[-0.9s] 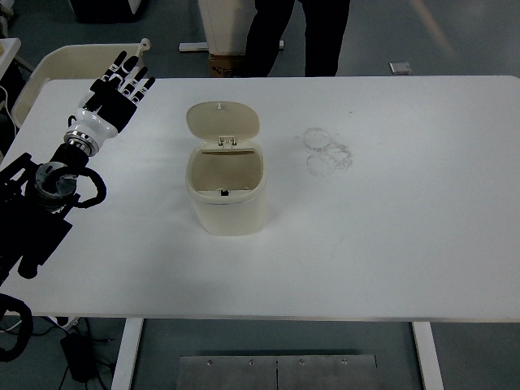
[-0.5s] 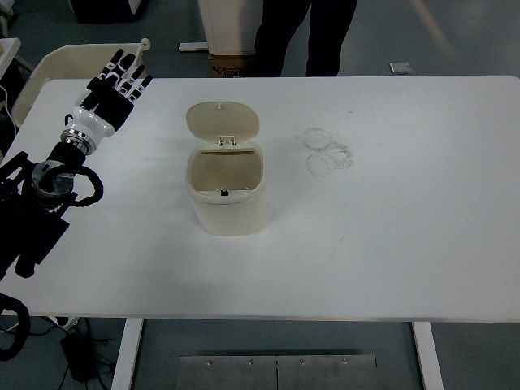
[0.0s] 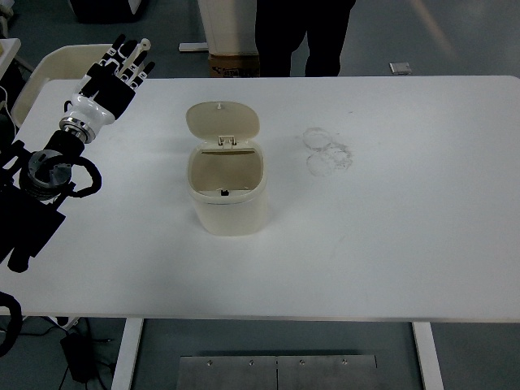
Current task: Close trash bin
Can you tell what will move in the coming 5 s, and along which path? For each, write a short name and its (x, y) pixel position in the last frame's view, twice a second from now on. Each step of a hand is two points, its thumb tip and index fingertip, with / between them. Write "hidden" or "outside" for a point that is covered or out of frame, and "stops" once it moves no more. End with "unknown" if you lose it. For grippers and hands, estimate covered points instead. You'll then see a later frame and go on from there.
cream trash bin lid: (223, 121) (223, 121) (223, 121) (223, 121) (223, 121) (223, 128) (225, 149) (226, 163) (226, 164) stops
black and white robot hand: (115, 64)/(123, 35) (108, 20)/(113, 0) (172, 39)/(173, 0) (211, 80)/(225, 18) (195, 128)/(230, 66) (196, 158)/(240, 99) (202, 199)/(253, 142) (204, 226)/(260, 170) (204, 223)/(257, 168) (205, 226)/(255, 172) (209, 206)/(258, 147)

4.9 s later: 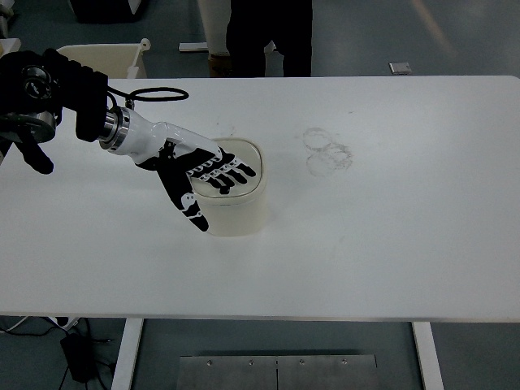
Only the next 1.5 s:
black and white robot hand: (206, 230)/(256, 175) (222, 119)/(267, 47) outside (93, 15)/(104, 0)

